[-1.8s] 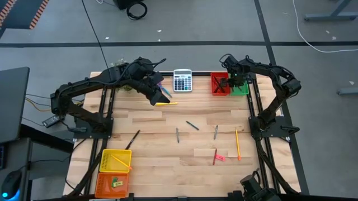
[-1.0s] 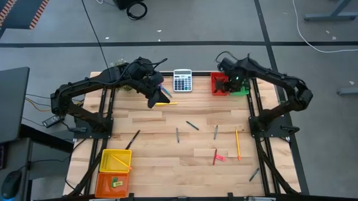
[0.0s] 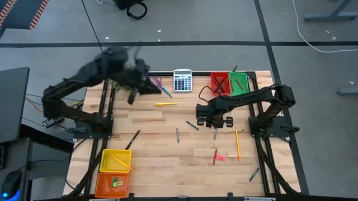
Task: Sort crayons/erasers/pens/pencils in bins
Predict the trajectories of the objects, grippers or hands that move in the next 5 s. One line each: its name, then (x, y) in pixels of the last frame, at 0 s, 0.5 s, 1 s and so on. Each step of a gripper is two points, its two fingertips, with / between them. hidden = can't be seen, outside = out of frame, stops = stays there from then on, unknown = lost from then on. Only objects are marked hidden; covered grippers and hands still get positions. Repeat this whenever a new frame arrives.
gray crayon: (216, 132) (216, 132) (216, 132) (216, 132) (216, 132) (217, 131) (218, 126) (229, 107) (234, 91) (234, 87) (232, 85)
robot's left gripper: (162, 92)/(161, 92) (156, 81)/(156, 82) (157, 81)/(156, 82) stops
robot's right gripper: (211, 128)/(215, 128) (215, 131)/(218, 132) (216, 132)/(219, 133) (216, 132)/(218, 132) (216, 132)/(218, 132) (213, 130)/(215, 131) (216, 127)/(217, 126) (230, 105)/(231, 105) (235, 91)/(237, 91) (234, 85)/(236, 85) (235, 84)/(236, 84)

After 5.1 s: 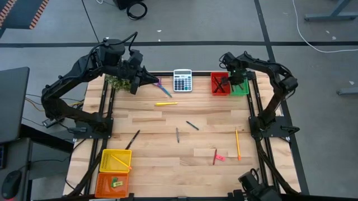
robot's right gripper: (235, 85)/(236, 85) (234, 85)/(236, 85) (235, 85)/(238, 85) (218, 93)/(220, 92) (198, 114)/(201, 112) (195, 125)/(197, 124) (192, 126)/(194, 124) (191, 126)/(193, 124) (192, 126)/(193, 124) stops

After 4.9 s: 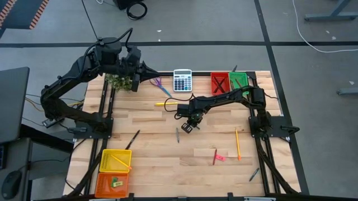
dark teal crayon: (194, 125) (198, 121) (202, 118) (218, 111) (232, 98) (235, 90) (234, 87) (234, 85) hidden hidden (237, 86)
robot's right gripper: (194, 126)/(195, 125) (194, 125)/(194, 124) (204, 121)/(205, 120) (217, 110)/(218, 110) (233, 98)/(234, 98) (236, 85)/(237, 85) (233, 86)/(234, 86) (232, 85)/(234, 85) (233, 84)/(237, 84) (229, 93)/(233, 93) (219, 122)/(223, 122)

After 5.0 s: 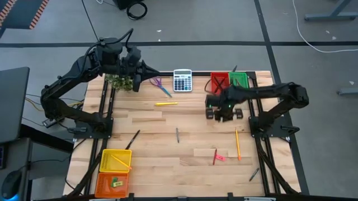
robot's left gripper: (159, 73)/(160, 74) (158, 77)/(159, 78) (157, 82)/(157, 83) (157, 81)/(157, 82) (159, 77)/(159, 78) stops
robot's right gripper: (219, 122)/(223, 122) (216, 147)/(220, 148) (212, 161)/(216, 162) (212, 160)/(215, 160) (212, 160)/(215, 161) (214, 160)/(217, 161) (214, 160)/(218, 160) (211, 154)/(214, 155) (209, 158)/(213, 158) (212, 161)/(215, 161) (212, 160)/(215, 160)

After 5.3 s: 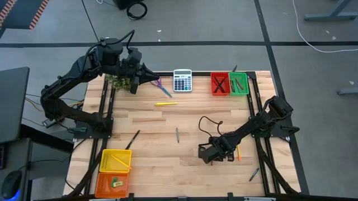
red crayon: (211, 157) (208, 157) (205, 157) (205, 157) (205, 157) (205, 158) (205, 158) (206, 157) (215, 143) (225, 122) (232, 103)
robot's left gripper: (159, 77)/(159, 78) (159, 77)/(159, 78) (159, 77)/(159, 78) (159, 77)/(159, 78) (159, 77)/(159, 78) (159, 78)/(159, 79) (159, 78)/(159, 79) (159, 78)/(159, 79) (159, 79)/(159, 79) (157, 83)/(157, 84) (157, 90)/(156, 91)
robot's right gripper: (211, 159)/(213, 159) (208, 156)/(210, 156) (205, 157)/(207, 157) (204, 156)/(206, 156) (204, 158)/(206, 158) (206, 158)/(207, 158) (205, 157)/(206, 157) (205, 157)/(206, 157) (214, 144)/(216, 144) (225, 122)/(226, 122) (233, 99)/(235, 99)

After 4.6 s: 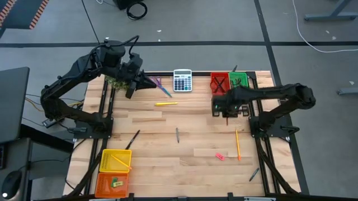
red crayon: (227, 117) (234, 100) (238, 86) (236, 85) (235, 84) hidden hidden hidden hidden hidden (238, 85)
robot's left gripper: (157, 86)/(156, 87) (157, 88)/(157, 89) (159, 85)/(159, 86) (159, 86)/(159, 86) (159, 87)/(159, 87) (159, 87)/(159, 87) (162, 84)/(161, 84) (163, 79)/(163, 80) (167, 82)/(167, 83) stops
robot's right gripper: (226, 117)/(228, 117) (236, 95)/(237, 95) (237, 84)/(238, 84) (236, 82)/(238, 82) (235, 85)/(236, 85) (235, 86)/(238, 86) (233, 87)/(238, 87) (231, 118)/(236, 117) (234, 142)/(240, 141) (238, 156)/(244, 155) (238, 160)/(243, 159)

